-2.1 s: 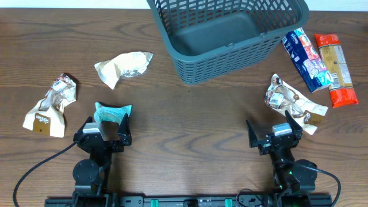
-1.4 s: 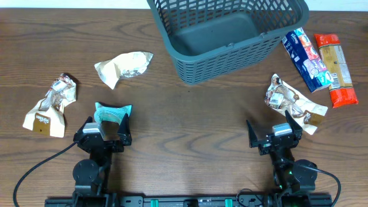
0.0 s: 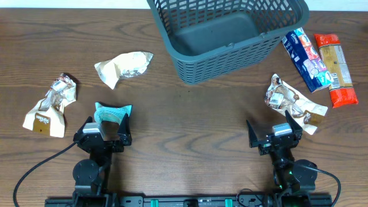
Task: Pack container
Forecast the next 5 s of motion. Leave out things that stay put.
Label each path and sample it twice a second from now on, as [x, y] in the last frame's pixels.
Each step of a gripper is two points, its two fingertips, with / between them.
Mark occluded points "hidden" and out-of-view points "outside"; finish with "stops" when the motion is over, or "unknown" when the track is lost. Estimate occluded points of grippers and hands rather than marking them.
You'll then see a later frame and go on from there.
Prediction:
robot's left gripper: [92, 118]/[122, 116] [92, 118]/[122, 116] [92, 118]/[122, 116] [102, 117]/[130, 118] [120, 115]/[145, 130] [127, 113]/[148, 130] [160, 70]/[189, 90] [193, 82]/[221, 108] [189, 93]/[216, 117] [209, 108]/[233, 134] [218, 114]/[241, 142]
robot's right gripper: [251, 120]/[283, 113] [251, 120]/[283, 113] [251, 120]/[283, 113] [257, 115]/[290, 109] [271, 119]/[313, 108] [261, 127]/[301, 105] [285, 72]/[331, 56] [271, 65]/[307, 50] [308, 10]/[349, 4] [275, 6]/outside [270, 3]/outside

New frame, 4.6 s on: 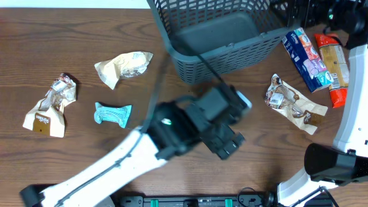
grey plastic basket: [227, 32] [227, 32] [227, 32] [227, 32] [227, 32] [228, 32] [232, 31] [234, 31] stops
robot's left gripper: [215, 114]/[238, 142] [218, 114]/[241, 142] [219, 113]/[242, 141] [207, 85]/[234, 108] [211, 87]/[214, 88] [206, 77]/[206, 77] [187, 62]/[188, 62] [188, 56]/[189, 57] [178, 52]/[184, 54] [175, 53]/[185, 56] [164, 45]/[188, 54]
robot's right gripper: [275, 1]/outside [266, 1]/outside outside [251, 11]/[274, 9] [258, 17]/[266, 16] [262, 19]/[262, 19] [262, 25]/[262, 25] [259, 31]/[259, 31] [250, 33]/[250, 33] [245, 25]/[251, 24] [230, 6]/outside

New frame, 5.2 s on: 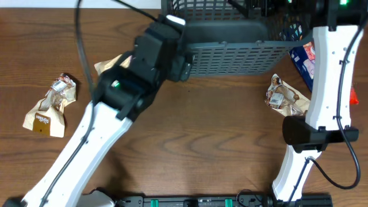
robot's left gripper: [151, 42]/[184, 54] [112, 53]/[152, 62] [97, 58]/[138, 67] [92, 59]/[133, 67] [92, 59]/[133, 67] [90, 65]/[130, 74] stops
robot's right gripper: outside [328, 10]/outside outside [339, 61]/outside [316, 63]/[343, 59] [297, 51]/[323, 42] [291, 62]/[315, 55] [296, 66]/[320, 61] [299, 68]/[323, 64] [298, 68]/[321, 66] [307, 69]/[309, 69]

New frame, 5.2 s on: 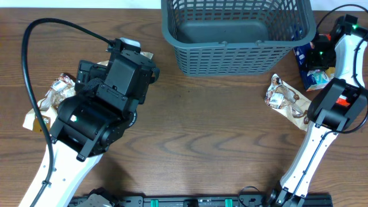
blue tissue multipack: [309, 58] [333, 30] [365, 18] [316, 8] [279, 6] [270, 15] [260, 24] [257, 30] stops
robot's left gripper: [90, 65]/[130, 75] [89, 68]/[129, 78] [89, 68]/[128, 78] [88, 69]/[128, 80] [87, 73]/[126, 84] stops
robot's right gripper: [307, 68]/[310, 68] [333, 35]/[337, 36] outside outside outside [265, 12]/[269, 12] [258, 14]/[274, 15] [254, 10]/[274, 11] outside outside [364, 26]/outside

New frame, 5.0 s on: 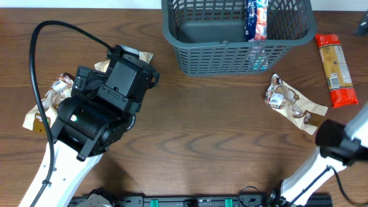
spaghetti packet with red ends: [336, 70] [336, 70] [336, 70] [336, 70] [336, 70] [335, 67] [331, 62] [332, 34] [335, 1] [278, 3] [278, 7]
robot's right gripper: [364, 26]/outside [354, 51]/outside [336, 67]/[365, 67] [328, 71]/[355, 70] [324, 74]/[347, 73] [336, 73]/[337, 73] [332, 68]/[333, 68] outside outside outside [281, 6]/[281, 6]

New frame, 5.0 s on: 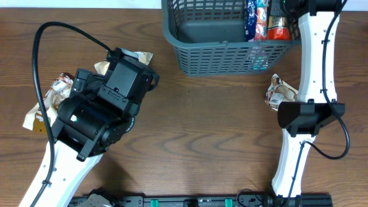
spaghetti packet with red ends: [278, 7] [267, 26] stops
robot's right gripper: [281, 6]/[281, 6] [268, 8]/[286, 9] outside [342, 13]/outside [343, 34]/outside [320, 62]/[334, 90] [304, 81]/[303, 108] [293, 89]/[286, 113] [292, 91]/[281, 114] [293, 96]/[279, 117] [297, 98]/[282, 118]

